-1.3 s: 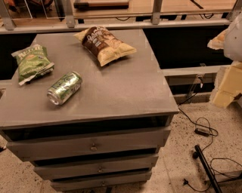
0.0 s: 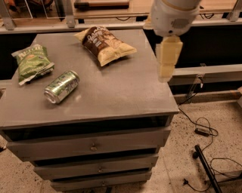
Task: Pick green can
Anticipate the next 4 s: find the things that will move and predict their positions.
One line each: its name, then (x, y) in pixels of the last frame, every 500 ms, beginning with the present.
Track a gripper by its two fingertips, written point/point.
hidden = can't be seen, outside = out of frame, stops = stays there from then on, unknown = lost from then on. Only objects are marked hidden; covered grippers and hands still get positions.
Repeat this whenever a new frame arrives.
green soda can: (62, 87) (64, 88) (64, 88) (63, 88) (61, 87) (64, 93) (64, 96) (63, 94) (65, 89)
robot gripper with yellow fingers: (163, 81)/(145, 28) (125, 83)/(104, 34) (99, 92)/(74, 46) (83, 103)/(54, 60) (79, 107)/(47, 72) (73, 107)/(52, 86) (68, 107)/(52, 92) (66, 105)/(50, 89) (68, 98)/(51, 83)

